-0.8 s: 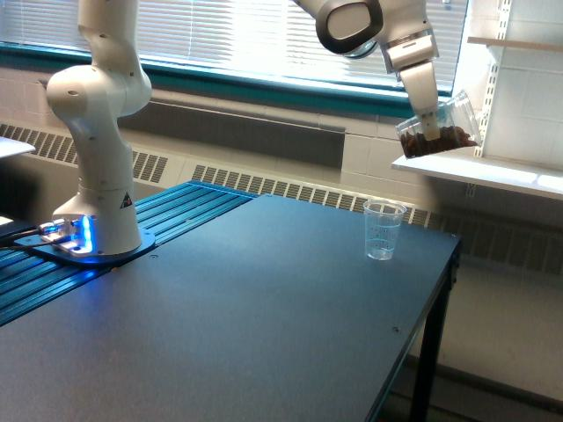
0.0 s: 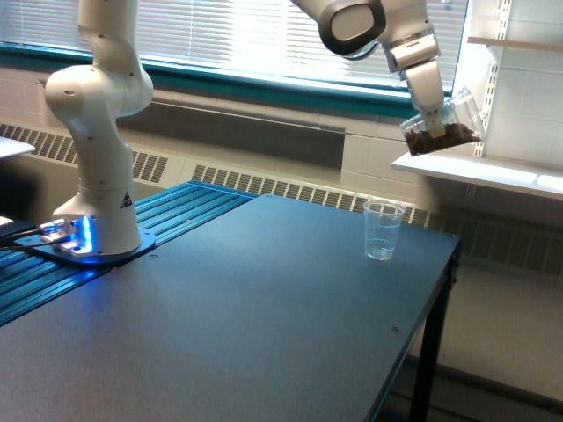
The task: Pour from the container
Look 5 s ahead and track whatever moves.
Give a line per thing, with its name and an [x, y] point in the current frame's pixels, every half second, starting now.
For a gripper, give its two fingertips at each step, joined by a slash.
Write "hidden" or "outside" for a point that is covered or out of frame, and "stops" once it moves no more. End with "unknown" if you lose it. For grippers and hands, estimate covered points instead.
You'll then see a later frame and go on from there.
clear plastic container: [443, 124] [431, 121] [406, 122] [385, 127] [366, 143] [357, 153] [358, 161] [360, 165] [361, 168] [360, 170] [359, 172]
dark brown beans: [439, 139] [427, 136] [402, 136] [382, 142] [363, 155] [354, 165] [355, 173] [357, 178] [358, 180] [357, 182] [357, 185]
gripper: [436, 136]/[436, 135] [426, 133]/[425, 132] [402, 132]/[401, 132] [383, 136]/[382, 136] [359, 153]/[358, 152] [352, 159]/[351, 158] [352, 167]/[351, 167] [354, 173]/[352, 173] [356, 173]/[355, 173] [354, 176]/[353, 175] [353, 176]/[352, 176]

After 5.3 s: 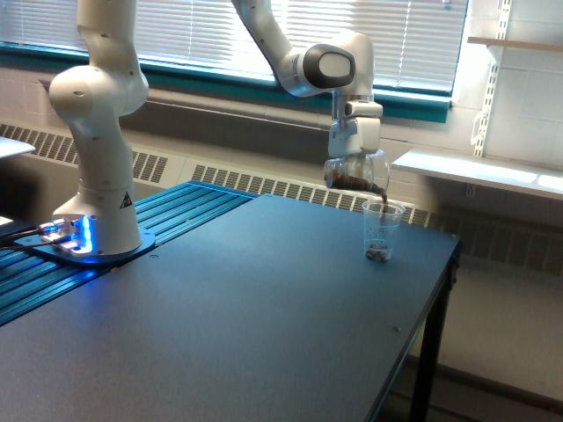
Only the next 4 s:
dark brown beans: [356, 187] [360, 198] [364, 209] [367, 217] [370, 225] [373, 232] [376, 237] [378, 241] [380, 245]

